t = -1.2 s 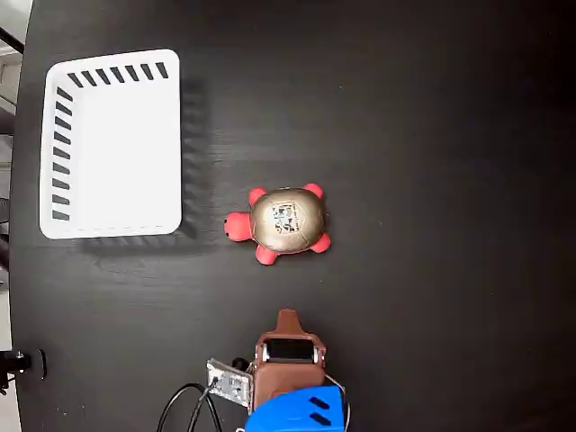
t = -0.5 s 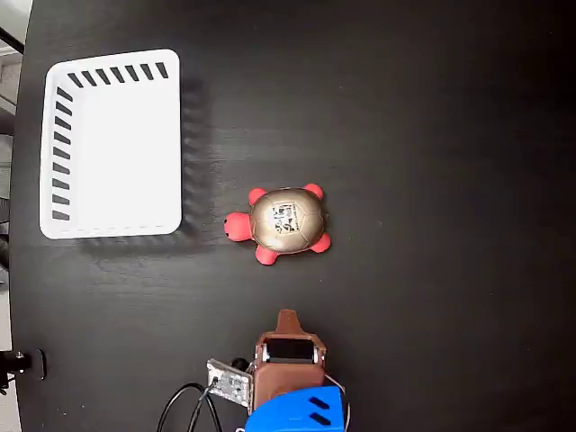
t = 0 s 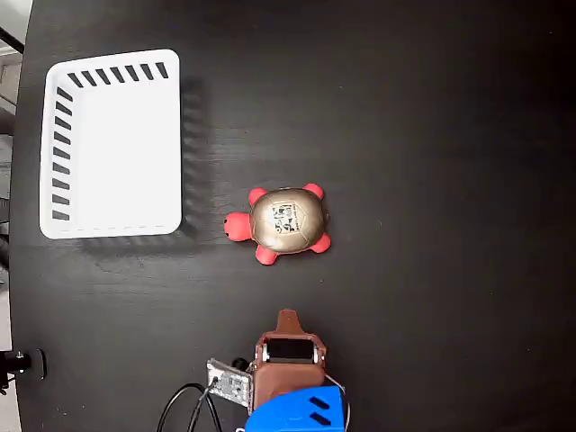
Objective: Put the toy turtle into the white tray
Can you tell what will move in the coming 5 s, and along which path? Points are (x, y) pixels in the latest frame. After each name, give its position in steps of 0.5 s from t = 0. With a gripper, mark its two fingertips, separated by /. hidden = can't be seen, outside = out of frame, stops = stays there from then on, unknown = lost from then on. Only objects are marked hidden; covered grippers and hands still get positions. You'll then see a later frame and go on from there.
red toy turtle with gold shell: (283, 222) (283, 222) (283, 222) (283, 222) (283, 222) (283, 222) (283, 222) (282, 220) (282, 224) (278, 227) (191, 191)
brown gripper on blue arm: (287, 311)/(287, 318) (287, 310)/(287, 318) (287, 295)/(287, 312) (289, 254)/(289, 290) (294, 199)/(292, 260) (295, 182)/(293, 254) (291, 176)/(289, 255) (287, 177)/(287, 251) (286, 184)/(287, 256) (283, 190)/(284, 261) (189, 155)/(207, 226)

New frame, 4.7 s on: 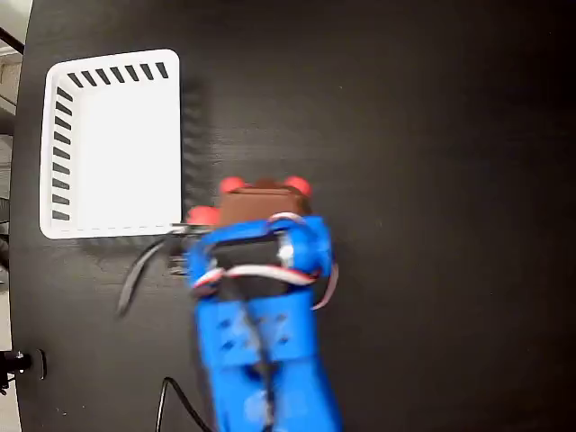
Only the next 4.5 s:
red toy turtle with gold shell: (257, 221) (161, 177) (125, 145) (109, 138) (118, 130) (124, 124) stops
brown gripper on blue arm: (265, 182)/(269, 255) (157, 142)/(180, 212) (116, 113)/(142, 176) (99, 108)/(126, 166) (91, 99)/(125, 168) (90, 102)/(122, 169) (103, 151)/(118, 184) (229, 217)/(233, 234) (270, 262)/(271, 274) (286, 302)/(286, 310)

